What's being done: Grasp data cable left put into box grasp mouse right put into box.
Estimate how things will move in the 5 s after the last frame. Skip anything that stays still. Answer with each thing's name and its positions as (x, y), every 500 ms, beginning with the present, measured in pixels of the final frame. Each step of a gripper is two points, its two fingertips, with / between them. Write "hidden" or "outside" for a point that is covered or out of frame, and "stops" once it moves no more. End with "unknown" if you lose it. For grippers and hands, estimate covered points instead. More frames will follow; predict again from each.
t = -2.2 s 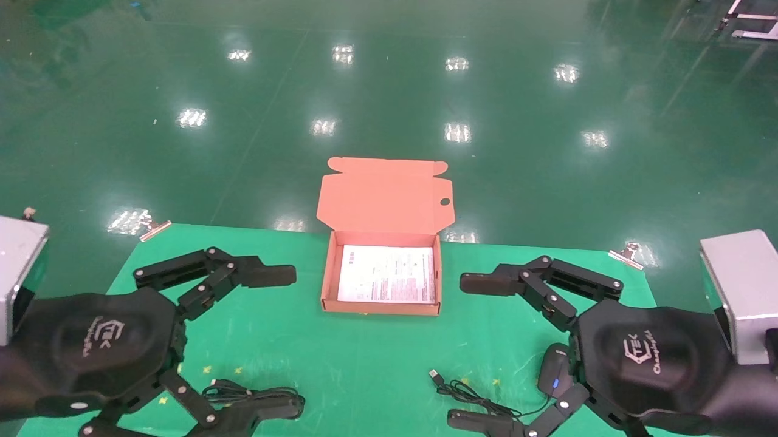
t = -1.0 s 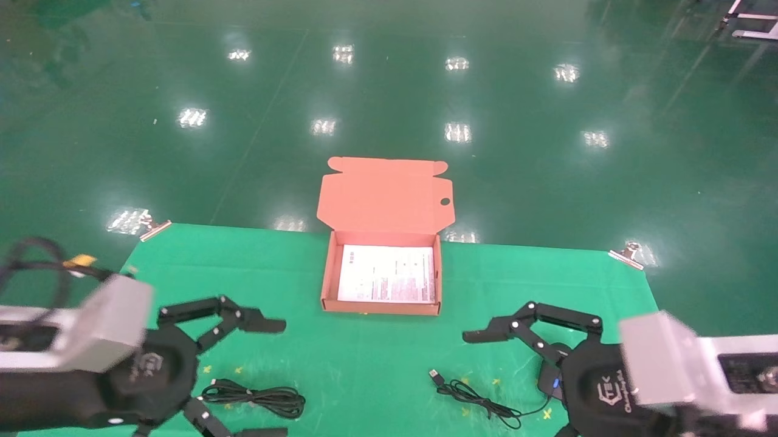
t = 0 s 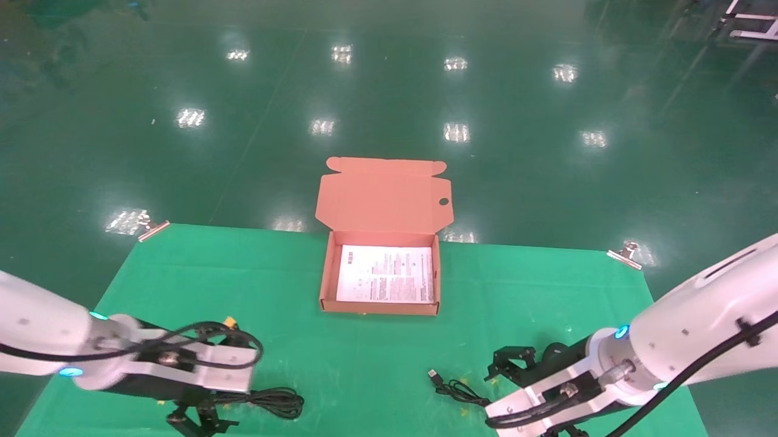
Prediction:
black coiled data cable: (254, 398) (254, 398) (254, 398) (254, 398) (254, 398) (254, 395) (256, 384) (254, 371) (254, 317) (265, 216) (268, 140)
black wired mouse: (556, 370) (556, 370) (556, 370) (556, 370) (556, 370) (556, 370) (556, 370) (556, 369) (528, 323) (461, 226) (411, 173)
robot's left gripper: (232, 432)/(249, 373) (241, 431)/(249, 378) (244, 426)/(247, 377) (239, 416)/(242, 369) (239, 413)/(242, 369) (242, 408)/(244, 376) (244, 399)/(245, 386) (243, 388)/(243, 382) (244, 307)/(244, 302) (262, 201)/(261, 195) (259, 155)/(258, 149)
robot's right gripper: outside/(494, 396) outside/(486, 406) outside/(484, 397) outside/(485, 387) (499, 434)/(484, 385) (495, 428)/(484, 393) (491, 419)/(486, 403) (491, 399)/(490, 395) (499, 253)/(499, 250) (421, 108)/(421, 103) (393, 71)/(393, 67)

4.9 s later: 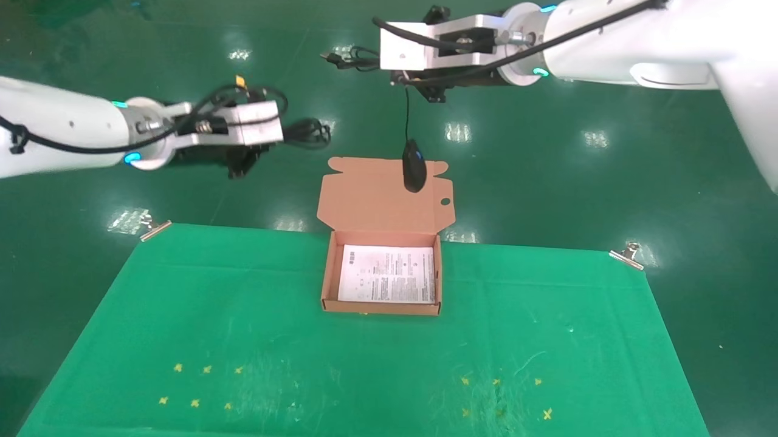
black coiled data cable: (275, 135) (239, 161) (204, 187) (207, 186) (207, 186) (207, 186) (207, 186) (243, 205) (294, 229) (360, 249) (376, 259)
black wired mouse: (413, 166) (404, 198) (395, 229) (368, 238) (360, 267) (368, 275) (369, 281) stops
robot's left gripper: (260, 156)/(259, 150) (237, 175)/(236, 170) (196, 199)/(195, 194) (193, 201)/(192, 196) (193, 201)/(192, 196) (193, 201)/(192, 196) (193, 201)/(192, 196) (224, 218)/(224, 213) (292, 244)/(292, 239) (349, 256)/(349, 251) (364, 264)/(364, 259)
robot's right gripper: (395, 71)/(395, 66) (384, 98)/(384, 94) (376, 149)/(376, 145) (358, 177)/(358, 173) (362, 208)/(362, 204) (381, 243)/(381, 239) (379, 260)/(379, 257) (387, 261)/(388, 254) (433, 243)/(437, 222) (488, 246)/(497, 209) (508, 257)/(517, 210)

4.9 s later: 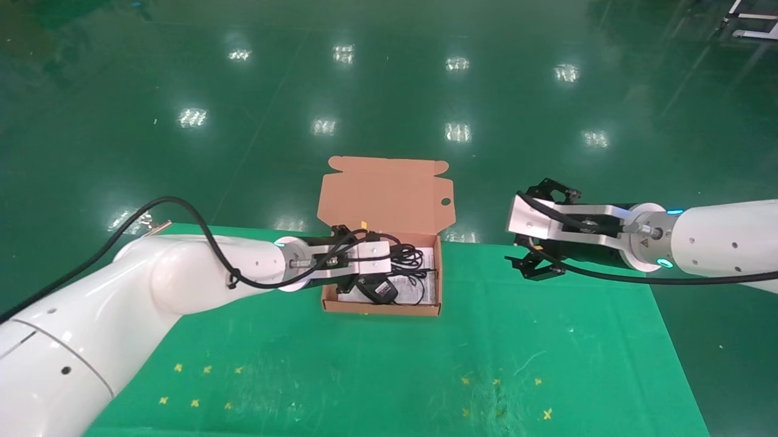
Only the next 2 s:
robot's left gripper: (364, 263)/(364, 258) (366, 262)/(366, 251) (380, 222)/(376, 195) (373, 258)/(361, 218) (370, 290)/(351, 245)
robot's right gripper: (507, 256)/(516, 210) (507, 252)/(516, 204) (499, 191)/(511, 139) (474, 237)/(489, 188) (443, 290)/(461, 240)

